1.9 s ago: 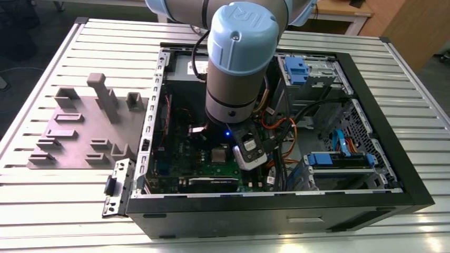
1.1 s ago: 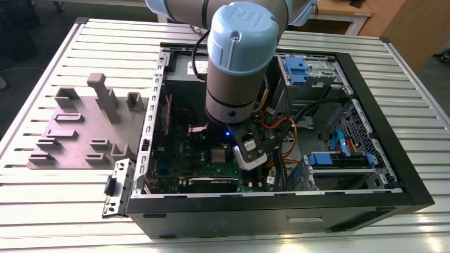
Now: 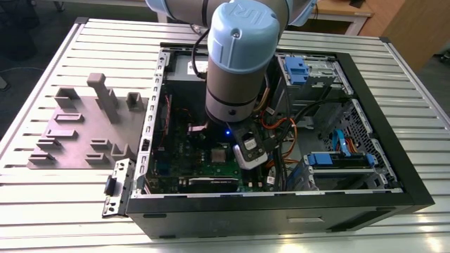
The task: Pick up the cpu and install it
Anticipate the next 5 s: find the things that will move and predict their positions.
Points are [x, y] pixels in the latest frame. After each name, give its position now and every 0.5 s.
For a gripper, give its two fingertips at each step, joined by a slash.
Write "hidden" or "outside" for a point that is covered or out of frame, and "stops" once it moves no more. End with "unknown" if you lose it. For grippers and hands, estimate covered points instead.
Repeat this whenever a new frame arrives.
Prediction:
gripper: [234, 157]/[212, 156] [231, 157]/[214, 156] [227, 157]/[219, 156] [223, 156]/[223, 156] [223, 156]/[223, 156] [223, 156]/[223, 156] [223, 156]/[223, 156] [223, 155]/[223, 155] [223, 154]/[223, 154] [223, 152]/[223, 152] [224, 150]/[223, 150]

